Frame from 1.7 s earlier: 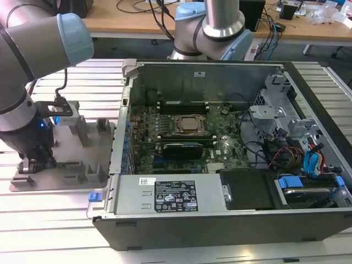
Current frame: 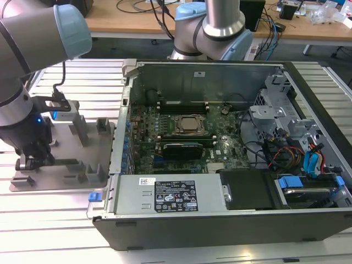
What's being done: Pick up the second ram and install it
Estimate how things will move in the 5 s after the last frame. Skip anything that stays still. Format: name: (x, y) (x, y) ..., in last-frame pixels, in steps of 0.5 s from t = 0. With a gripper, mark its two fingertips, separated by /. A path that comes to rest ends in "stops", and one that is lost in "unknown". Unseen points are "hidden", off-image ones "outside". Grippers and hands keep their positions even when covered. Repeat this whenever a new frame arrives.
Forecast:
green RAM stick: (48, 163) (46, 159) (44, 156) (42, 153) (38, 148) (35, 144) (31, 140) (28, 135) (25, 132) (23, 129) (19, 124)
black robot gripper: (48, 164)/(49, 161) (46, 160)/(47, 157) (44, 157)/(45, 154) (42, 155)/(43, 152) (39, 149)/(40, 146) (35, 144)/(36, 141) (32, 140)/(33, 137) (29, 136)/(30, 133) (26, 132)/(27, 130) (23, 129)/(24, 127) (20, 124)/(21, 122)

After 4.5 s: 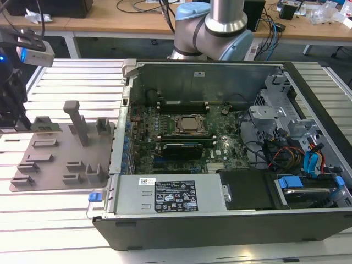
green RAM stick: (23, 129) (19, 124) (16, 119) (12, 114) (9, 109) (10, 106) (14, 104) (18, 101) (22, 99) (29, 98) (39, 98)
black robot gripper: (23, 129)/(24, 127) (20, 124)/(21, 122) (16, 119)/(17, 117) (13, 114)/(14, 111) (9, 109)/(11, 106) (10, 106)/(12, 103) (15, 104)/(16, 101) (19, 101)/(20, 99) (23, 99)/(24, 96) (30, 98)/(31, 95) (41, 98)/(41, 95)

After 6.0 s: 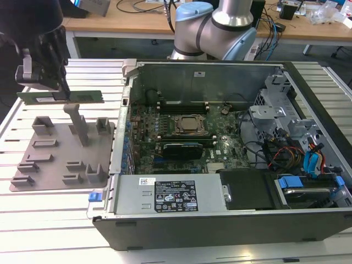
green RAM stick: (61, 97) (69, 97) (78, 97) (87, 97) (95, 97) (104, 97) (111, 97) (120, 97) (131, 97) (142, 97) (154, 97)
black robot gripper: (62, 98)/(62, 95) (70, 98)/(71, 95) (79, 98)/(79, 95) (87, 98)/(88, 95) (96, 98)/(97, 95) (104, 98)/(105, 95) (112, 98)/(113, 95) (121, 98)/(122, 95) (132, 98)/(133, 95) (143, 98)/(144, 95) (155, 98)/(155, 95)

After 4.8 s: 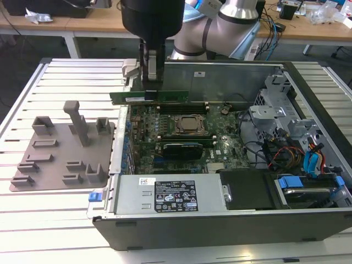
green RAM stick: (149, 97) (161, 97) (174, 97) (179, 97) (182, 96) (184, 95) (184, 95) (184, 95) (184, 98) (183, 103) (182, 108)
black robot gripper: (150, 98)/(150, 95) (163, 98)/(163, 95) (177, 98)/(177, 95) (182, 97)/(182, 94) (185, 96)/(184, 93) (186, 95)/(185, 92) (186, 96)/(185, 93) (186, 96)/(185, 93) (186, 98)/(185, 96) (185, 103)/(185, 101) (184, 108)/(184, 106)

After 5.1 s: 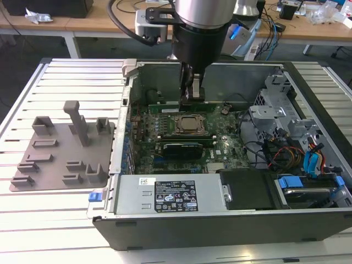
green RAM stick: (182, 109) (182, 111) (182, 114) (182, 117) (181, 117) (181, 116) (184, 116) (187, 116) (188, 118) (189, 120) (189, 122)
black robot gripper: (184, 109)/(184, 107) (184, 112)/(183, 109) (184, 115)/(183, 112) (184, 118)/(183, 115) (183, 118)/(183, 115) (183, 117)/(183, 114) (185, 117)/(185, 114) (189, 117)/(189, 114) (190, 119)/(190, 116) (191, 121)/(190, 118) (191, 123)/(190, 120)

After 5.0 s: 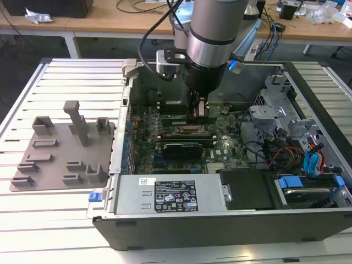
green RAM stick: (189, 122) (189, 124) (189, 126) (189, 128) (189, 130) (189, 132) (189, 133) stops
black robot gripper: (191, 123)/(190, 120) (191, 124)/(190, 121) (190, 126)/(190, 124) (190, 128)/(190, 126) (190, 130)/(189, 128) (190, 132)/(189, 129) (189, 133)/(189, 131) stops

